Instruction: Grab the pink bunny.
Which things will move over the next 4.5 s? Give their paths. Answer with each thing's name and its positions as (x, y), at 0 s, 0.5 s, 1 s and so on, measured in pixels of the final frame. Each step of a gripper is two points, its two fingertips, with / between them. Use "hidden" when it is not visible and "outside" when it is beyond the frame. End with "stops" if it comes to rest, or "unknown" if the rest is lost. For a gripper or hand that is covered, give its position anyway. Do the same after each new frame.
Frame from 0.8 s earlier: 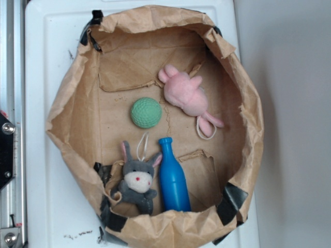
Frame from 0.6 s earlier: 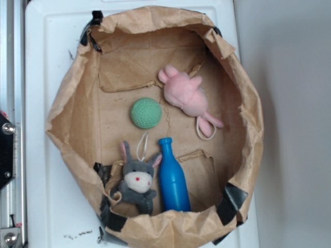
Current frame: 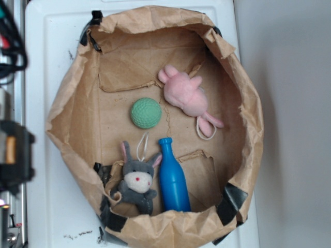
blue plastic bottle: (173, 181) (173, 181) (173, 181) (173, 181) (173, 181) (171, 179) (162, 169) (153, 160) (144, 154) (134, 146)
black robot gripper: outside (70, 111)/(85, 72) (147, 111)/(163, 72) (179, 111)/(195, 73) (179, 113)/(195, 75) (180, 115)/(195, 79) (185, 115)/(200, 82) (191, 116)/(205, 85) (188, 113)/(199, 89) (199, 111)/(208, 90)

